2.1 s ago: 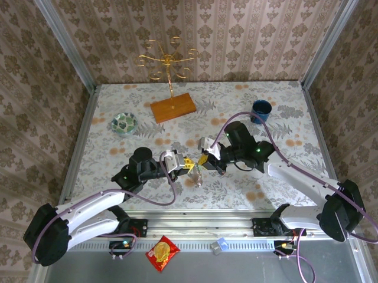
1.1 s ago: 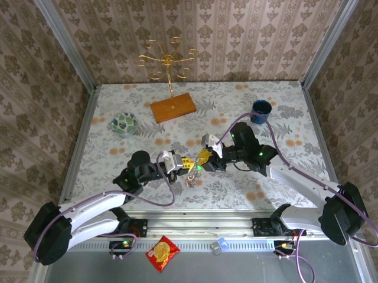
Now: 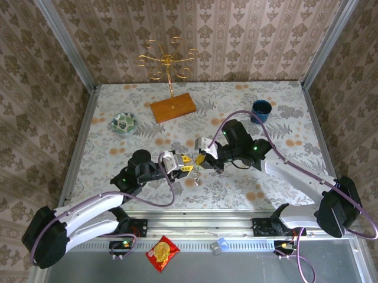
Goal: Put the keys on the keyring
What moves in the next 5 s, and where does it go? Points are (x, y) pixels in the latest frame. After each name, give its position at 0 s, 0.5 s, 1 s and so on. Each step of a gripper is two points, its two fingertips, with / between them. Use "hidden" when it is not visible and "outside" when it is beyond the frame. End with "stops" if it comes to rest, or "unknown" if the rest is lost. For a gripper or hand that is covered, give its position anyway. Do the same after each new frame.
robot's right gripper: (196, 163)/(196, 163) (196, 166)/(196, 166) (199, 170)/(200, 164) (201, 168)/(203, 161) (198, 168)/(199, 163) (197, 165)/(197, 165) (197, 167)/(198, 161) (200, 171)/(201, 163) (198, 173)/(200, 164) (194, 170)/(195, 164) (199, 162)/(199, 161)

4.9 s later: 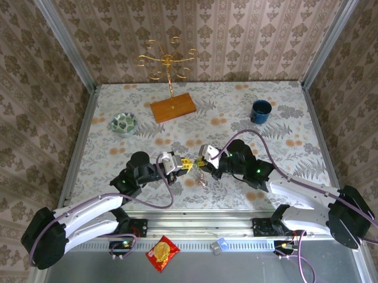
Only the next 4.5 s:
metal plate with keyrings: (199, 174) (184, 168) (170, 162) (155, 156) (180, 160) (189, 162) stops
key with green tag: (197, 163) (186, 160) (175, 156) (164, 152) hidden (215, 164) stops
robot's left gripper: (192, 164)/(192, 164) (189, 158)/(193, 170) (132, 134)/(154, 141) (105, 142)/(131, 139) (112, 141)/(136, 140) (113, 142)/(137, 141) (110, 140)/(132, 139) (114, 137)/(135, 137) (113, 135)/(134, 135) (112, 134)/(132, 134)
robot's right gripper: (198, 162)/(198, 161) (201, 154)/(201, 153) (180, 148)/(180, 148) (163, 150)/(163, 150) (204, 164)/(204, 163) (216, 168)/(217, 159) (242, 137)/(254, 132) (254, 136)/(266, 135) (253, 131)/(268, 130) (253, 131)/(268, 131)

